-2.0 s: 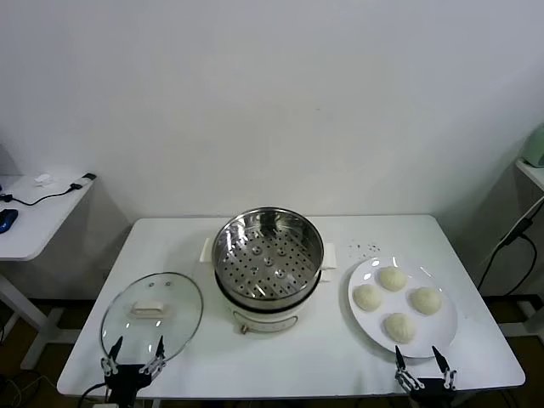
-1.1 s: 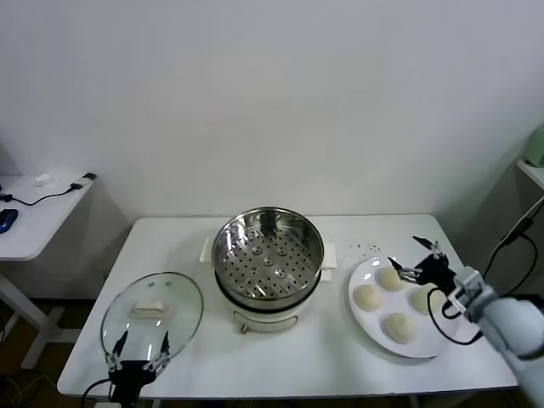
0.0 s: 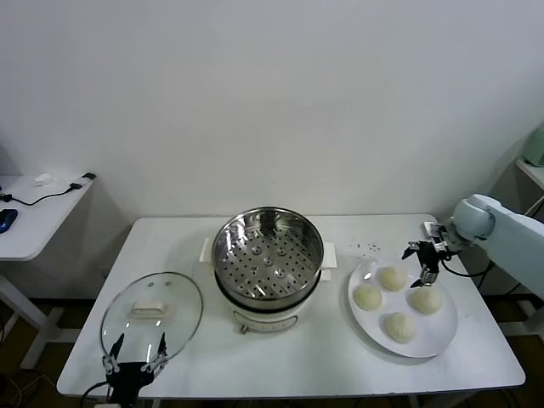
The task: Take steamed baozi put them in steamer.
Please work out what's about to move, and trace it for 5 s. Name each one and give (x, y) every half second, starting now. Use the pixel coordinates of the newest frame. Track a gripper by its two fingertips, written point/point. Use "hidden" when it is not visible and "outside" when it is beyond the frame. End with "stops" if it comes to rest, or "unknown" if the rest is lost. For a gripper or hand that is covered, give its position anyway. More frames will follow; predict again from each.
white baozi: (392, 278) (392, 278) (391, 264) (363, 245) (297, 218) (278, 229) (272, 233) stops
robot's left gripper: (122, 332)/(162, 330) (123, 333)/(163, 331) (124, 333)/(164, 331) (130, 332)/(170, 331) (137, 333)/(177, 333) (141, 333)/(180, 333) (139, 331)/(179, 331) (140, 331)/(180, 331) stops
robot's right gripper: (401, 263)/(408, 290) (390, 266)/(395, 293) (391, 264)/(396, 285) (347, 204)/(358, 225) (278, 219)/(301, 233) (264, 232)/(288, 239) (261, 234)/(284, 239) (254, 232)/(283, 239) (286, 206)/(316, 221) (367, 240)/(387, 269) (378, 275)/(387, 307)

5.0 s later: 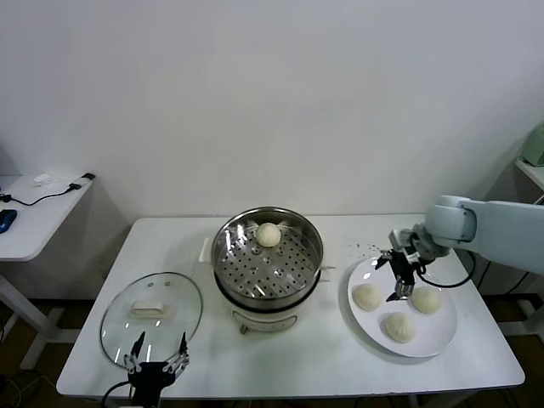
white baozi: (367, 297) (367, 297) (367, 297) (369, 286) (349, 265) (294, 239) (256, 244) (245, 255) (241, 259) stops
robot's left gripper: (143, 330)/(183, 330) (143, 332)/(182, 332) (144, 332)/(183, 331) (147, 331)/(186, 331) (151, 327)/(190, 327) (153, 326)/(193, 326) (149, 325)/(189, 325) (149, 326)/(189, 325) (149, 326)/(189, 325) (147, 323)/(187, 323) (144, 323)/(184, 322)
robot's right gripper: (378, 275)/(387, 307) (373, 280)/(377, 310) (368, 283)/(371, 311) (370, 285)/(372, 305) (366, 223)/(370, 244) (289, 212)/(294, 234) (256, 238)/(259, 260) (242, 249)/(244, 270) (240, 238)/(245, 269) (325, 212)/(336, 243) (397, 273)/(409, 306)

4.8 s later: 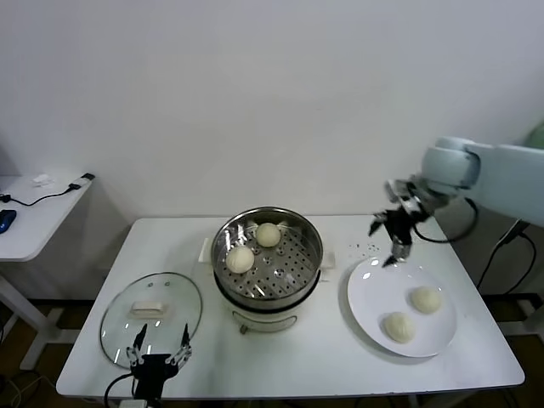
white baozi: (400, 327) (400, 327) (400, 327) (397, 324) (398, 290) (356, 279) (303, 275) (269, 277) (263, 284) stops
robot's right gripper: (381, 249)/(393, 281) (402, 293)/(411, 326) (402, 309)/(410, 342) (397, 312)/(403, 341) (398, 280)/(407, 305) (334, 211)/(353, 233) (271, 252)/(298, 262) (254, 280)/(280, 286) (248, 278)/(282, 284) (307, 215)/(337, 234) (407, 237)/(425, 267)

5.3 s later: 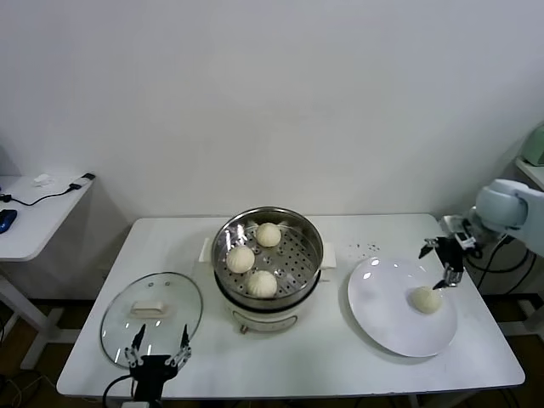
white baozi: (426, 300) (426, 300) (425, 299) (418, 285) (378, 246) (317, 226) (300, 247) (295, 258) stops
robot's left gripper: (144, 322)/(184, 322) (144, 323)/(184, 323) (143, 324)/(183, 323) (144, 322)/(184, 322) (148, 320)/(188, 320) (150, 319)/(190, 319) (149, 319)/(189, 319) (149, 319)/(189, 319) (145, 320)/(185, 319) (136, 312)/(177, 310) (129, 300)/(170, 299)
robot's right gripper: (423, 263)/(436, 294) (430, 283)/(438, 313) (425, 286)/(431, 314) (423, 285)/(429, 306) (376, 223)/(382, 244) (313, 222)/(318, 245) (303, 239)/(307, 261) (297, 250)/(300, 272) (291, 241)/(294, 272) (299, 173)/(286, 202) (369, 153)/(340, 170)

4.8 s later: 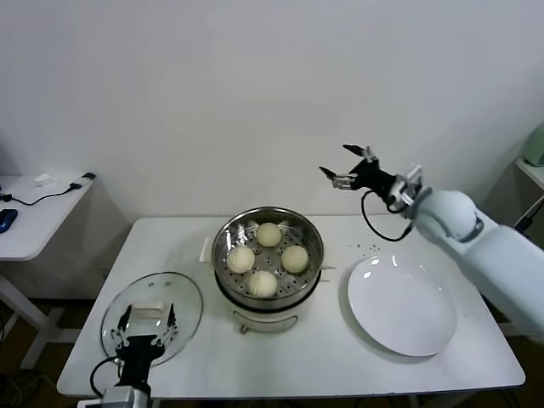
glass lid with white handle: (152, 320) (152, 320) (152, 320) (152, 320) (152, 320) (152, 320) (152, 320) (149, 315) (126, 290) (145, 264) (196, 254)
robot's left gripper: (130, 304)/(171, 302) (126, 296)/(168, 295) (100, 290)/(142, 295) (119, 302)/(138, 317) (134, 297)/(147, 312) (138, 289)/(149, 305) (138, 294)/(143, 303) (142, 294)/(143, 295) (111, 271)/(113, 273) (120, 232)/(122, 234) (178, 222)/(180, 224)
robot's right gripper: (345, 149)/(320, 171) (426, 207)/(393, 212) (440, 285)/(405, 283) (440, 314)/(404, 310) (441, 322)/(405, 318) (440, 325)/(404, 321) (437, 326)/(401, 322) (436, 326)/(400, 322) (439, 325)/(402, 321) (440, 321)/(402, 319) (436, 320)/(399, 318)

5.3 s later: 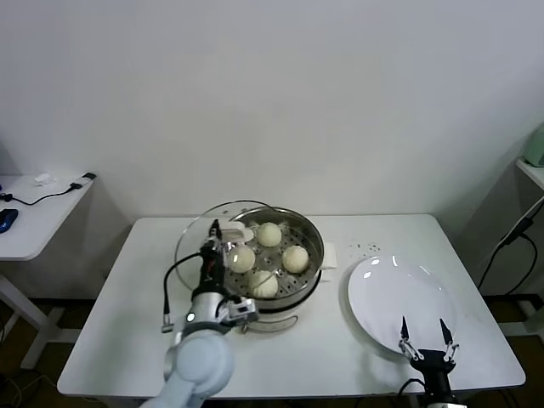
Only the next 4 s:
glass lid with white handle: (230, 251) (268, 252) stops
robot's left gripper: (213, 219)/(214, 221) (252, 218)/(253, 220) (261, 221)/(262, 223) (257, 224)/(258, 226) (261, 222)/(263, 231) (250, 216)/(257, 240) (197, 208)/(230, 228) (138, 248)/(177, 253) (129, 284)/(166, 284)
robot's right gripper: (437, 320)/(399, 318) (439, 322)/(402, 319) (441, 323)/(403, 320) (441, 324)/(403, 321) (440, 323)/(402, 320) (434, 323)/(397, 321) (426, 319)/(389, 319) (431, 318)/(394, 316) (433, 321)/(395, 319)

